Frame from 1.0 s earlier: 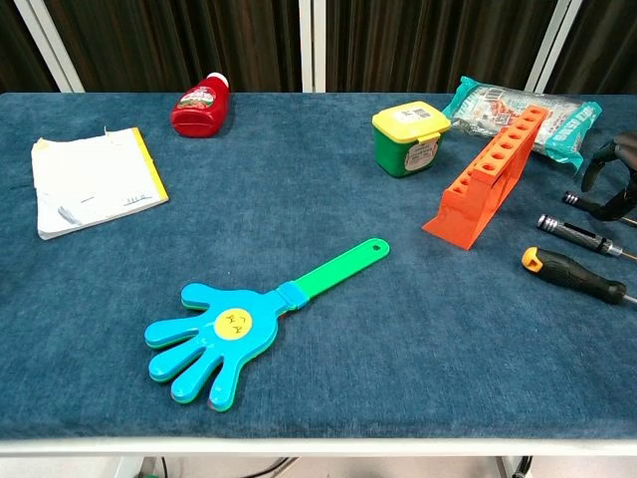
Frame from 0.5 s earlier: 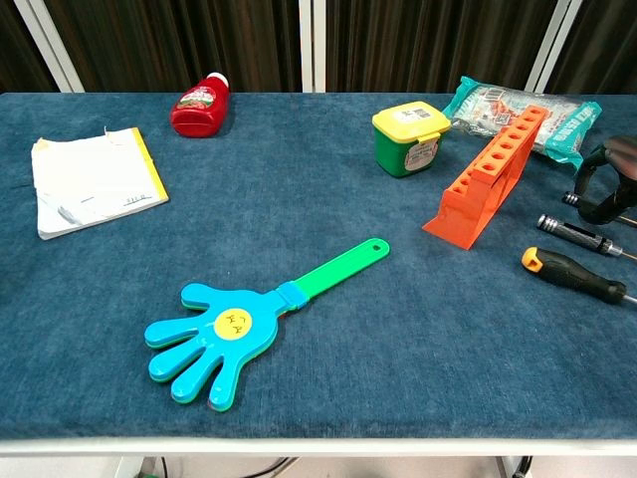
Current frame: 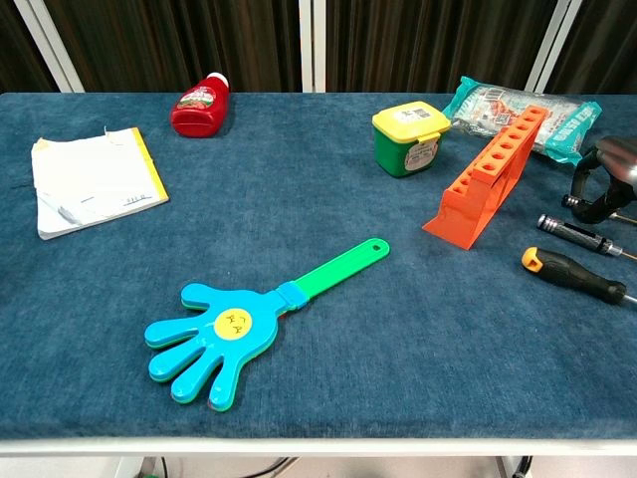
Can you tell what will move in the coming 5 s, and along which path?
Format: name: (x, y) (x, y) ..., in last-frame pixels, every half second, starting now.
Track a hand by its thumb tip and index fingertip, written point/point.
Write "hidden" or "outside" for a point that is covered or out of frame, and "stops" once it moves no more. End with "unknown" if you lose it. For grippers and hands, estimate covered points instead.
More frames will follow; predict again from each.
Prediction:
small black screwdriver with silver rings: (597, 210) (610, 150) (606, 62) (563, 50) (534, 70) (529, 83) (521, 104) (521, 132) stops
black five-fingered robot hand: (578, 212)/(575, 199) (596, 156)/(592, 139) (605, 59)/(602, 42) (569, 27)/(573, 10) (540, 53)/(542, 25) (535, 67)/(534, 41) (526, 75)/(536, 41) (555, 80)/(587, 23) (579, 110)/(594, 45) (556, 134)/(542, 79) (540, 131)/(531, 100)

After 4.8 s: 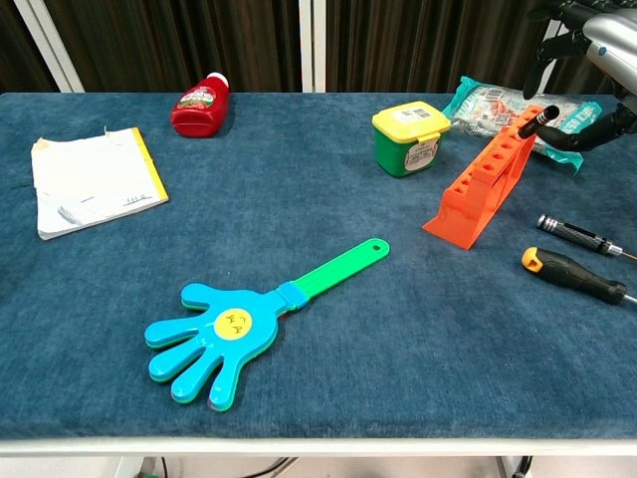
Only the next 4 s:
black five-fingered robot hand: (538, 131)/(527, 97) (542, 130)/(536, 106) (546, 124)/(544, 103) (547, 118)/(549, 100) (542, 112)/(546, 97) (537, 108)/(541, 94) (534, 110)/(532, 76) (542, 112)/(530, 32) (580, 98)/(562, 3)

